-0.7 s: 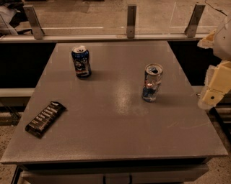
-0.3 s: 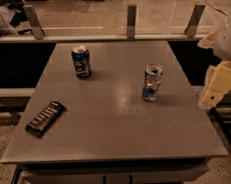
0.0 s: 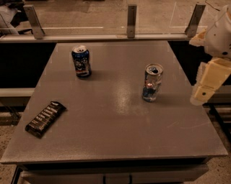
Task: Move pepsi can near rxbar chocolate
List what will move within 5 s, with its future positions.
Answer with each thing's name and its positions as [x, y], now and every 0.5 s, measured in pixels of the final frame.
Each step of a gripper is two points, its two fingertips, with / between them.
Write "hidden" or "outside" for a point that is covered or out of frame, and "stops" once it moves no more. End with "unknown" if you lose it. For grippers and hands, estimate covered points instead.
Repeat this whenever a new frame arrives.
blue pepsi can: [82, 63] [82, 63] [82, 63] [82, 63] [82, 63] [82, 63] [82, 63] [82, 63] [80, 63] [79, 61] [80, 53]
robot gripper: [196, 102]/[191, 42] [161, 87]/[157, 31] [136, 77]/[134, 23] [119, 71]/[119, 22] [108, 72]/[111, 27] [94, 71]/[99, 35] [82, 68]/[89, 38] [73, 66]/[78, 43] [70, 65]/[72, 49] [69, 62]/[70, 49] [69, 54]/[70, 41]

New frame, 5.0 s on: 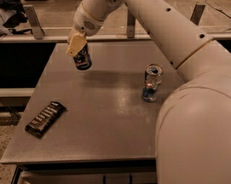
blue pepsi can: [80, 53] [79, 49] [71, 51] [58, 55] [46, 60] [44, 73] [43, 79] [41, 81] [38, 83] [36, 84] [35, 84]
robot gripper: [69, 54]/[70, 41] [68, 50]/[68, 37] [60, 52]/[59, 38] [48, 55]/[46, 42] [35, 60]/[32, 46] [33, 73]/[29, 59] [31, 79]/[27, 65] [31, 82]/[25, 68] [29, 85]/[21, 72] [28, 87]/[18, 75] [27, 87]/[17, 75]

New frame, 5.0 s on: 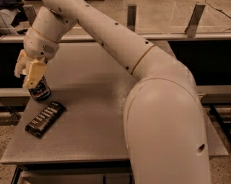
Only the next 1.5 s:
robot gripper: [27, 87]/[17, 75] [30, 85]/[13, 65] [33, 84]/[9, 54] [34, 83]/[6, 47]

